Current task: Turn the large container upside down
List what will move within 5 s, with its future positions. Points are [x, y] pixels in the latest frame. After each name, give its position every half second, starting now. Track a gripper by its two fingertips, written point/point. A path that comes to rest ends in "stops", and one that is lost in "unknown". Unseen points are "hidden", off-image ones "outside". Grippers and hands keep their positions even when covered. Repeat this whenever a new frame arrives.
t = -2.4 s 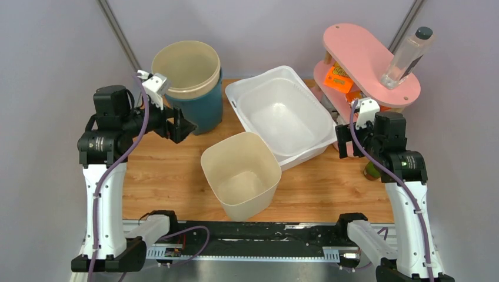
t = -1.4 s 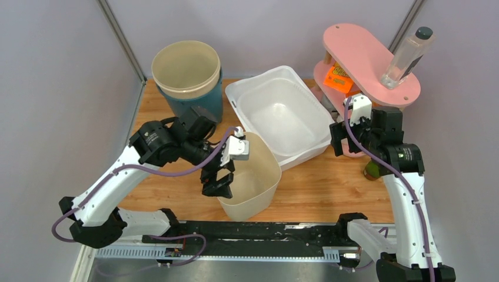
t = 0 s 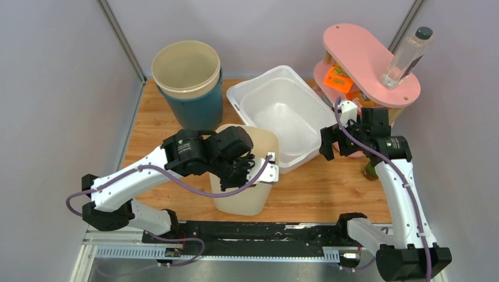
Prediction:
square cream bin: [244, 171] [221, 157] [204, 146] [201, 160] [205, 170] [209, 174] [205, 174] [196, 172] [181, 169] [153, 179] [132, 184]
robot's left gripper: [246, 185]/[246, 185] [220, 154]/[220, 154] [205, 137]/[205, 137] [182, 145]/[182, 145] [175, 155]/[176, 154] [164, 173]/[179, 165] [165, 168]/[165, 168] [157, 169]/[161, 167] [137, 163]/[156, 153] [112, 143]/[140, 132] [161, 134]/[182, 138]
robot's right gripper: [320, 151]/[341, 141] [301, 136]/[318, 123] [269, 142]/[280, 126] [239, 144]/[250, 128] [237, 156]/[251, 145] [237, 165]/[249, 155] [235, 165]/[243, 156] [218, 158]/[225, 147] [186, 156]/[190, 140] [181, 157]/[186, 141] [251, 118]/[262, 104]

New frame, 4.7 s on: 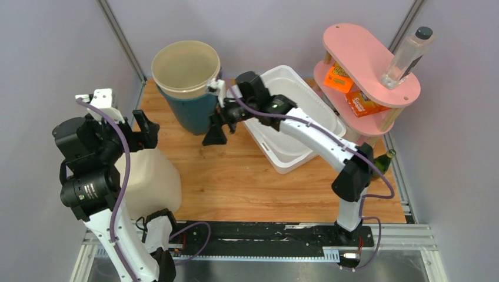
square cream bin: [139, 185] [126, 182] [119, 182] stops
round cream capybara bucket: [190, 83] [190, 83] [190, 83] [190, 83] [190, 83] [190, 83] [190, 83] [190, 84] [186, 93] [179, 105] [175, 104]
teal bin: [192, 93] [192, 93] [192, 93] [192, 93] [192, 93] [192, 93] [192, 93] [192, 93] [188, 103] [183, 115] [180, 115]
robot's left gripper: [130, 125]/[158, 124] [175, 151]/[194, 157] [147, 151]/[171, 155] [157, 134]/[179, 141] [136, 120]/[164, 128] [179, 73]/[196, 88] [201, 77]/[212, 84] [210, 82]/[212, 83] [203, 85]/[203, 85] [194, 93]/[194, 93] [194, 94]/[194, 94]
robot's right gripper: [203, 142]/[209, 126] [264, 125]/[276, 110] [271, 134]/[285, 119] [272, 136]/[286, 122] [266, 116]/[281, 100] [257, 118]/[270, 105] [251, 114]/[264, 102] [251, 113]/[264, 101] [231, 102]/[247, 94] [207, 100]/[220, 95] [198, 103]/[210, 99]

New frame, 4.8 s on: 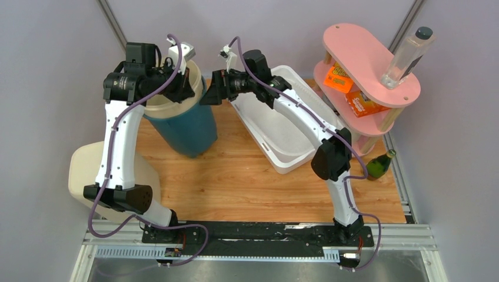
round cream capybara bucket: [177, 104] [172, 103] [167, 100] [144, 50] [140, 42] [158, 65] [176, 90] [198, 127] [210, 152] [205, 149] [198, 150]
teal bin: [182, 115] [178, 116] [172, 116] [164, 67] [174, 76] stops
robot's left gripper: [194, 93]/[194, 93] [193, 93]/[193, 93] [185, 87]/[185, 87] [172, 50]/[172, 50] [176, 53]/[176, 53] [169, 51]/[169, 51] [176, 82]/[176, 82] [206, 133]/[206, 133] [209, 128]/[209, 128] [195, 122]/[201, 123] [183, 118]/[197, 123]
robot's right gripper: [201, 102]/[213, 97] [196, 105]/[209, 101] [194, 103]/[208, 100] [198, 110]/[213, 106] [207, 107]/[217, 98] [209, 106]/[219, 95] [225, 106]/[234, 93] [240, 125]/[249, 112] [250, 137]/[258, 122] stops

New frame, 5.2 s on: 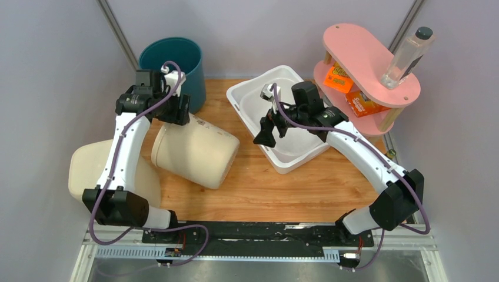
round cream capybara bucket: [195, 151] [188, 163] [185, 171] [184, 176] [183, 176] [185, 167] [190, 158] [197, 156] [197, 153] [195, 144] [193, 135]
robot's left gripper: [174, 117]/[189, 121] [157, 126]/[171, 130] [154, 135]/[162, 138] [146, 138]/[163, 146] [151, 123]/[171, 130] [139, 136]/[162, 137] [156, 139]/[169, 139] [168, 132]/[173, 132] [165, 128]/[170, 128] [146, 131]/[146, 131] [148, 137]/[154, 138]
robot's right gripper: [254, 141]/[262, 124] [255, 144]/[263, 126] [257, 147]/[265, 128] [250, 158]/[256, 137] [228, 160]/[231, 136] [203, 161]/[206, 139] [221, 141]/[230, 124] [239, 134]/[252, 120] [245, 159]/[253, 143] [241, 162]/[249, 146] [237, 152]/[246, 134]

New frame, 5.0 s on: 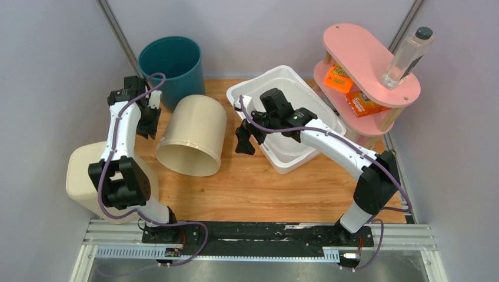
round cream capybara bucket: [193, 135] [197, 135] [202, 136] [206, 135] [205, 139] [199, 130] [196, 131] [196, 131] [196, 136] [199, 146] [199, 158]
robot's left gripper: [148, 137]/[154, 138] [156, 122]/[169, 133] [190, 140]/[193, 150] [199, 151]/[199, 151] [202, 187]/[202, 187] [202, 183]/[202, 192] [196, 136]/[198, 153] [195, 134]/[197, 145] [194, 147]/[195, 150] [194, 180]/[195, 183] [179, 149]/[191, 167]
robot's right gripper: [236, 150]/[245, 133] [233, 142]/[241, 122] [236, 147]/[244, 129] [239, 147]/[248, 128] [241, 136]/[251, 117] [241, 136]/[251, 117] [243, 134]/[253, 116] [246, 139]/[255, 121] stops

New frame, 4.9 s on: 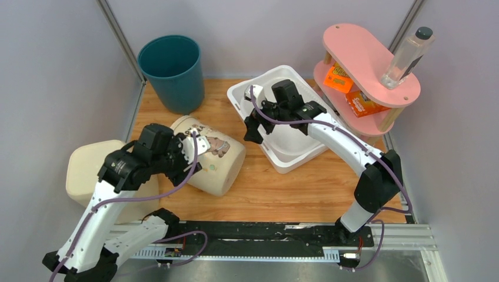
round cream capybara bucket: [203, 155] [194, 165] [190, 172] [188, 164] [189, 145] [188, 145] [194, 153] [194, 153] [194, 153] [194, 153] [172, 156]
robot's left gripper: [182, 156]/[192, 174] [161, 134]/[182, 146] [150, 147]/[165, 153] [146, 146]/[151, 147] [148, 142]/[148, 142] [149, 142]/[152, 143] [143, 137]/[155, 139] [134, 104]/[153, 105] [209, 119]/[219, 133] [229, 135]/[237, 149] [200, 135]/[207, 150]
robot's right gripper: [245, 138]/[254, 121] [243, 141]/[252, 123] [244, 144]/[253, 126] [246, 144]/[255, 127] [246, 144]/[255, 127] [246, 145]/[255, 128] [247, 145]/[256, 128] [248, 144]/[258, 127] [258, 129]/[272, 113] [281, 110]/[300, 97] [283, 112]/[301, 99]

